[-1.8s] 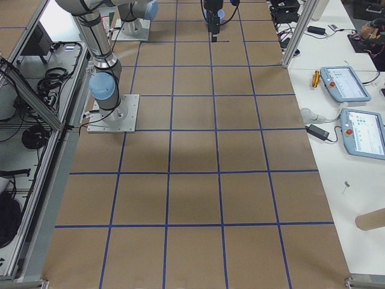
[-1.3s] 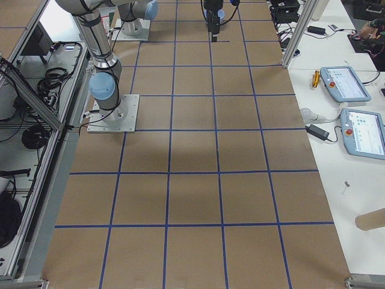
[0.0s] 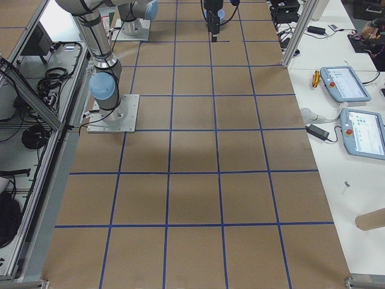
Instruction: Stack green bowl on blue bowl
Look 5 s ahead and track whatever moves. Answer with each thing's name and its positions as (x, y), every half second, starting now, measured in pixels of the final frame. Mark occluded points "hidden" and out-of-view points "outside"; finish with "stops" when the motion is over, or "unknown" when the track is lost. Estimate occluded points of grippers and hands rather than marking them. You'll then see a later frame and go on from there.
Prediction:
green bowl: hidden hidden hidden hidden hidden hidden hidden (223, 6) (221, 8) (220, 10) (218, 12)

